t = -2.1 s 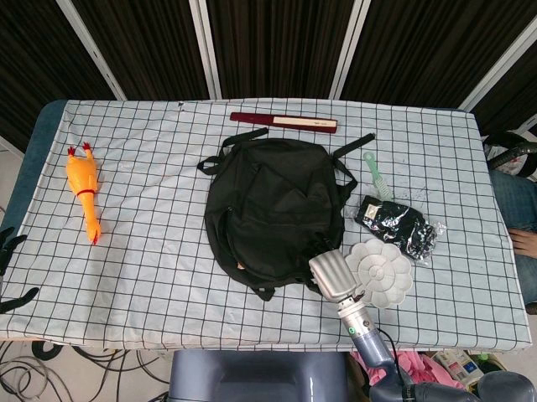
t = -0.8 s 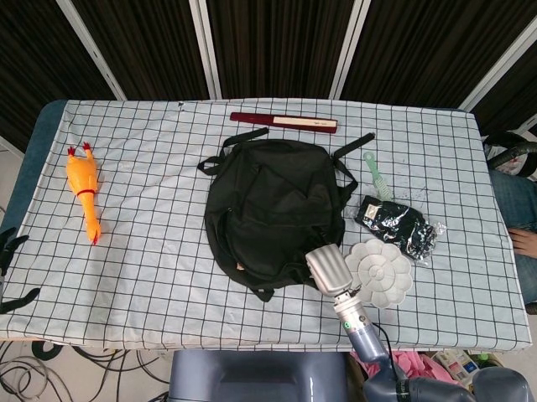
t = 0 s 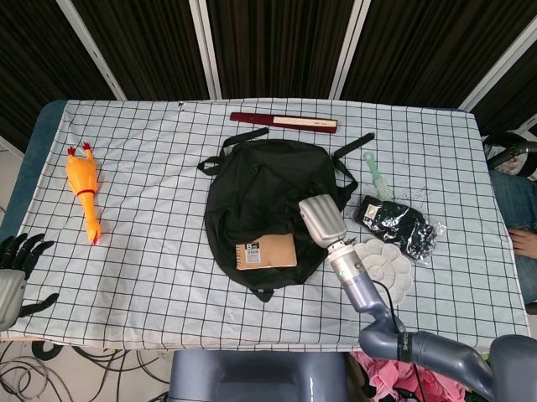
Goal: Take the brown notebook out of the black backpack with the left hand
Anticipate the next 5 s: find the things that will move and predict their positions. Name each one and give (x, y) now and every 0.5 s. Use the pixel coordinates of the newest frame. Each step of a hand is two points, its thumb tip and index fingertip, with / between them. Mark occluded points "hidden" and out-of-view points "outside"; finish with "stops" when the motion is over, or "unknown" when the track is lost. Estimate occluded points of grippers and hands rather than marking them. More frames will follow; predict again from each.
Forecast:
left robot hand: (57, 296)/(54, 243) (73, 286)/(71, 235) (138, 272)/(152, 224) (193, 267)/(216, 225) (212, 271)/(235, 233) (224, 268)/(245, 235) (236, 267)/(258, 244) (240, 261)/(262, 241) (243, 255)/(263, 237) (248, 253)/(265, 239) (248, 252)/(263, 240)
right robot hand: (293, 215)/(294, 199) (298, 178)/(299, 163) (306, 170)/(307, 154) (311, 168)/(313, 152) (315, 168)/(317, 152) (322, 168)/(325, 152) (322, 167)/(324, 151) (325, 166)/(327, 150) stops

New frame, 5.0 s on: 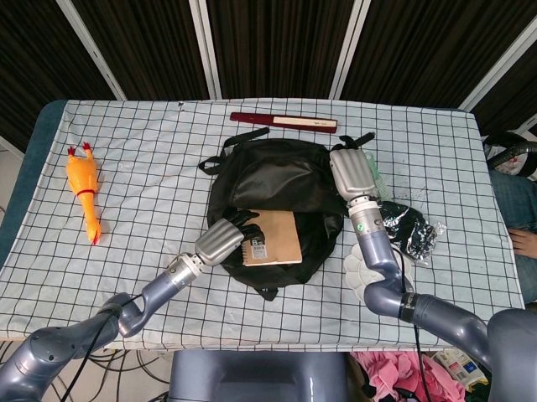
brown spiral notebook: (269, 234) (272, 233) (274, 225) (277, 221) (275, 221) (262, 225) (237, 211) (208, 175) (205, 164) (212, 166) (253, 162)
left robot hand: (248, 252)/(263, 240) (250, 250)/(266, 238) (254, 236)/(266, 225) (256, 232)/(263, 224) (252, 233)/(257, 226) (235, 232)/(239, 223) (205, 204)/(208, 195) (170, 160)/(173, 152) (167, 149)/(170, 141) (177, 150)/(180, 142) (223, 147)/(227, 137)
right robot hand: (326, 166)/(329, 150) (327, 166)/(330, 150) (328, 165)/(331, 149) (327, 164)/(329, 148) (328, 164)/(331, 148) (333, 165)/(337, 148) (335, 170)/(337, 151) (327, 190)/(327, 170) (326, 228)/(320, 195) (330, 270)/(317, 220) (396, 254)/(386, 201)

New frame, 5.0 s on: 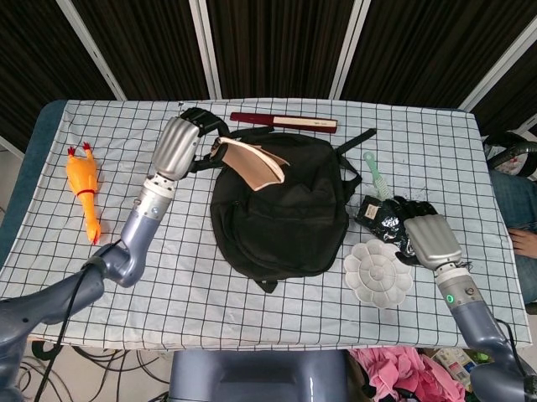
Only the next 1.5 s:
brown spiral notebook: (253, 162) (280, 183) (263, 227) (244, 240)
left robot hand: (223, 147)/(227, 137) (253, 169)/(252, 155) (227, 229)/(242, 186) (169, 241)/(191, 199)

